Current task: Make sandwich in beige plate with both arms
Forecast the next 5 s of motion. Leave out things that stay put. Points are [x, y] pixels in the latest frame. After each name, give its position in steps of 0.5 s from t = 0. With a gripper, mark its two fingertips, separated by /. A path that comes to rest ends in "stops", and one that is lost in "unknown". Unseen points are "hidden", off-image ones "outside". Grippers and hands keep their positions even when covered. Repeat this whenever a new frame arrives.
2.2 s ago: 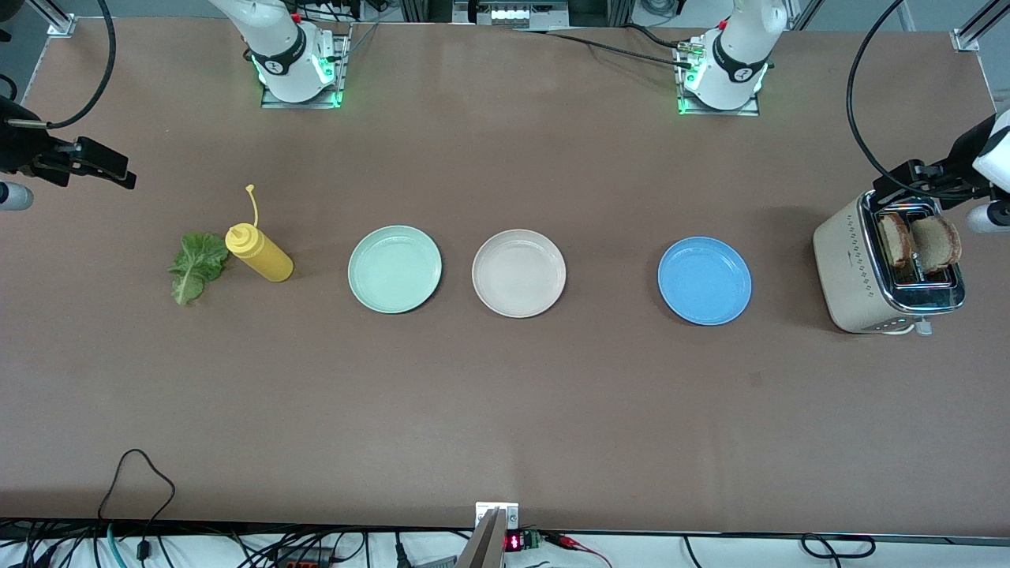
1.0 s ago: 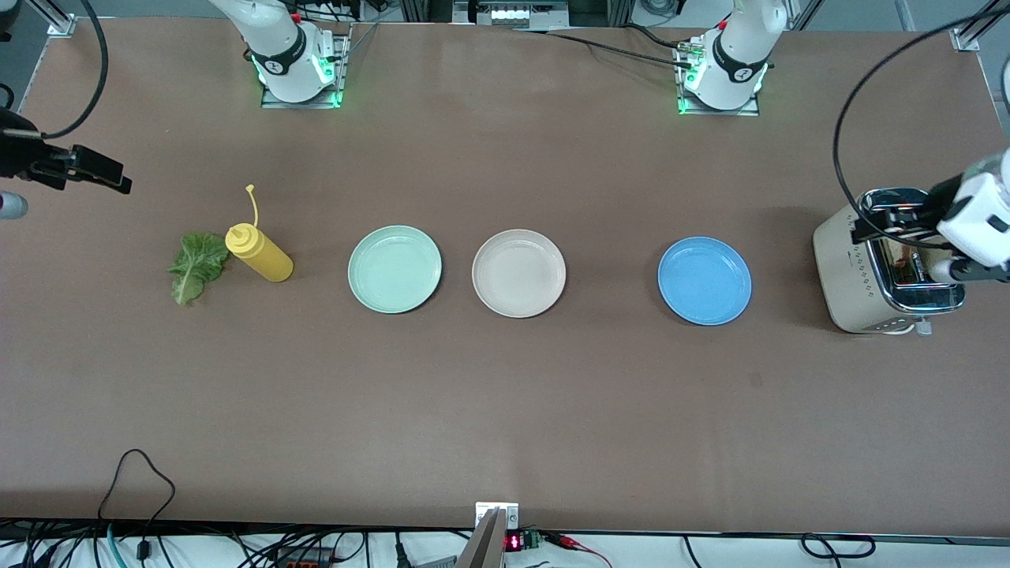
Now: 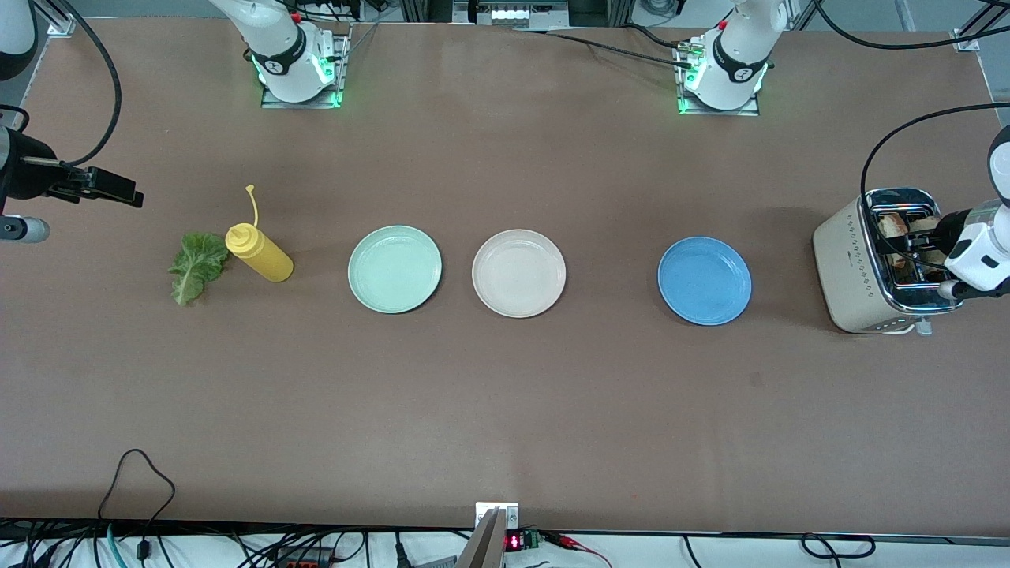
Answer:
bread slice: [893, 241] [893, 241] [901, 241] [922, 236] [880, 233] [746, 242] [609, 247] [549, 248] [533, 259] [519, 265] [511, 264]
robot's left gripper: [879, 248]/[928, 241] [881, 242]/[902, 239] [894, 238]/[899, 237] [942, 215]/[948, 214] [910, 202]/[916, 203] [754, 210]/[759, 212] [617, 229]/[620, 232] [550, 231]/[553, 232] [534, 251]/[537, 252] [525, 259]/[527, 259] [516, 255]/[519, 256]
robot's right gripper: [80, 197]/[138, 201] [87, 202]/[144, 206] [87, 203]/[144, 207] [104, 214]/[158, 219] [101, 212]/[154, 217] [99, 210]/[151, 216] [97, 212]/[150, 218] [90, 230]/[144, 236] [88, 233]/[142, 234] [97, 233]/[148, 232] [106, 233]/[155, 232]

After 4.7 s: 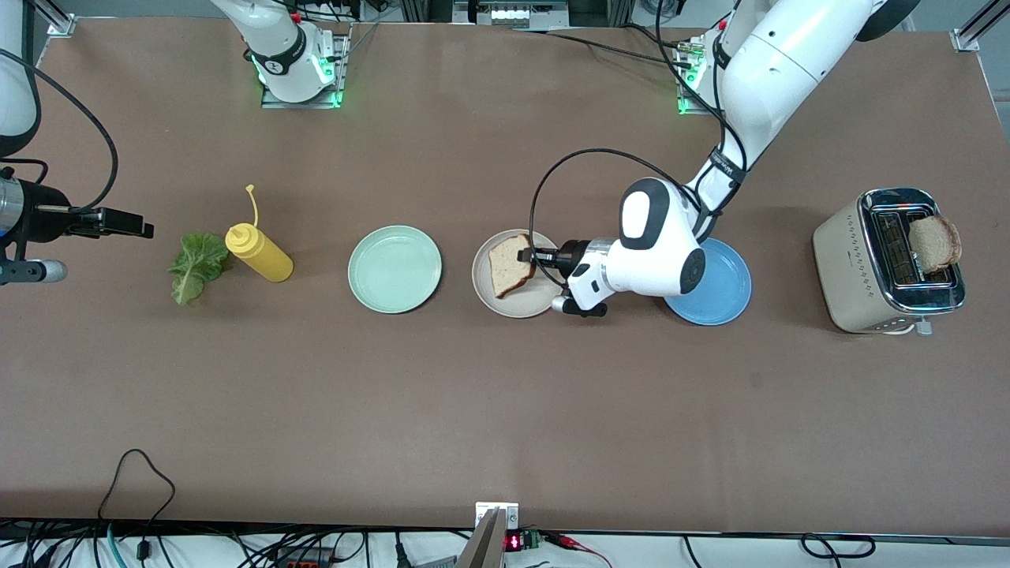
robot's left gripper: [516, 256]/[519, 256] [516, 254]/[519, 255] [525, 260]/[528, 261] [527, 266]/[543, 268] [549, 261]/[578, 267] [627, 270]/[661, 279] [736, 285]/[786, 295] [830, 274]/[892, 279] [867, 243]/[932, 241] [865, 239]/[929, 235] [860, 234]/[924, 234]
robot's right gripper: [100, 232]/[149, 232] [111, 234]/[159, 232] [120, 235]/[166, 233] [126, 245]/[172, 236] [130, 246]/[168, 221] [166, 251]/[191, 214] [185, 256]/[201, 215] [198, 259]/[212, 217] [200, 251]/[212, 209] [222, 256]/[232, 215] [232, 261]/[243, 222]

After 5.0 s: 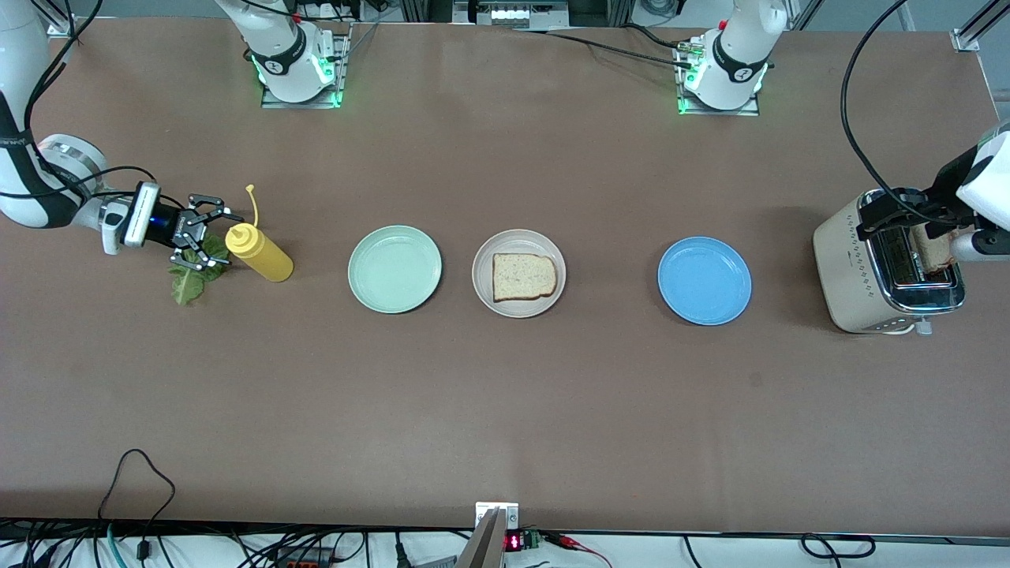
yellow squeeze bottle: [260, 252] [260, 252] [260, 252] [261, 252] [266, 253] [269, 264] [290, 272] [325, 278] [358, 273] [390, 260] [422, 248]
robot's right gripper: [232, 261]/[243, 221] [243, 265]/[255, 226] [253, 270]/[264, 230] [262, 269]/[271, 236] [267, 266]/[273, 241] [269, 282]/[276, 258] [283, 287]/[290, 264] [321, 296]/[331, 273] [354, 292]/[365, 270] [378, 274]/[391, 253] [402, 260]/[414, 240]

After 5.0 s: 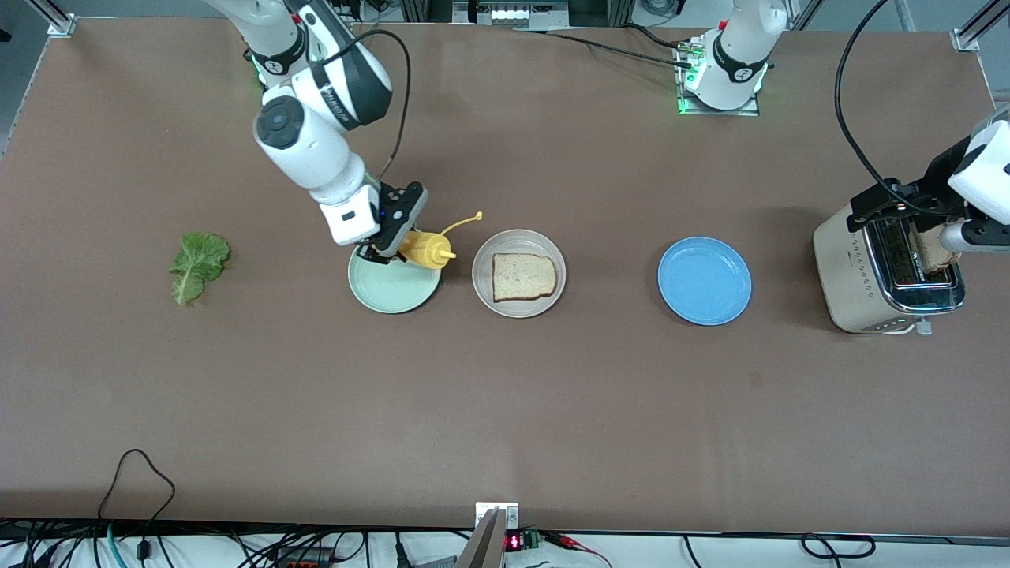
yellow squeeze bottle: [421, 248] [434, 251] [447, 256] [455, 261] [458, 262] [446, 275] [416, 292] [334, 283] [270, 271] [255, 257] [259, 256]
robot's right gripper: [401, 260]/[413, 240] [416, 258]/[428, 239] [436, 267]/[448, 248] [445, 272]/[455, 254] [449, 273]/[460, 255] [442, 282]/[454, 264] [392, 296]/[406, 279] [315, 293]/[327, 272] [260, 287]/[267, 265] [257, 272]/[262, 251] [259, 266]/[263, 246]

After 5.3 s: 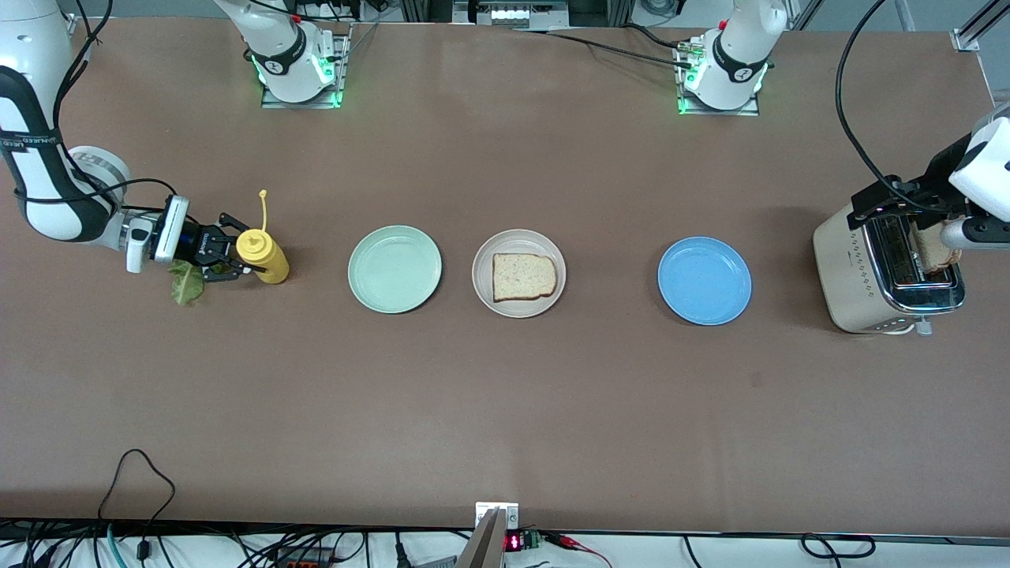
robot's right gripper: [265, 269]/[270, 249] [272, 271]/[277, 251] [276, 271]/[281, 251] [265, 281]/[276, 240] [248, 280]/[260, 240] [225, 273]/[237, 233] [179, 266]/[194, 224] [152, 268]/[172, 230] [128, 269]/[155, 244] [117, 266]/[153, 259] [133, 262]/[172, 272]

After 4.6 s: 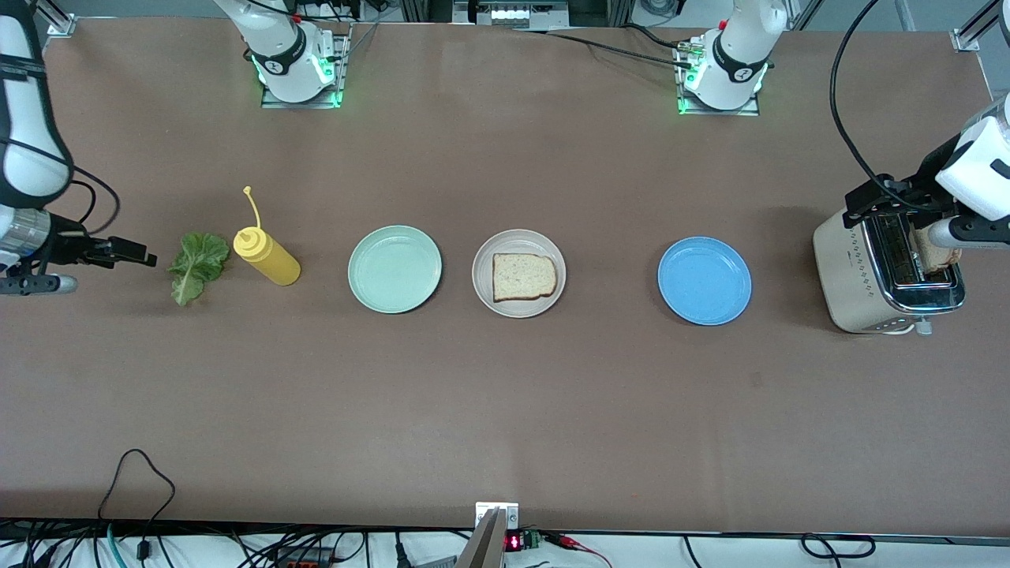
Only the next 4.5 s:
green lettuce leaf: [197, 265] [197, 265] [197, 265] [197, 265] [197, 264] [193, 259] [165, 255] [182, 243] [217, 227] [252, 212]
robot's right gripper: [114, 264]/[153, 262] [139, 263]/[177, 274] [154, 267]/[191, 280] [164, 270]/[201, 282] [174, 271]/[199, 279] [186, 275]/[189, 276] [160, 274]/[162, 274] [132, 243]/[135, 243] [130, 216]/[133, 217] [235, 228]/[237, 229]

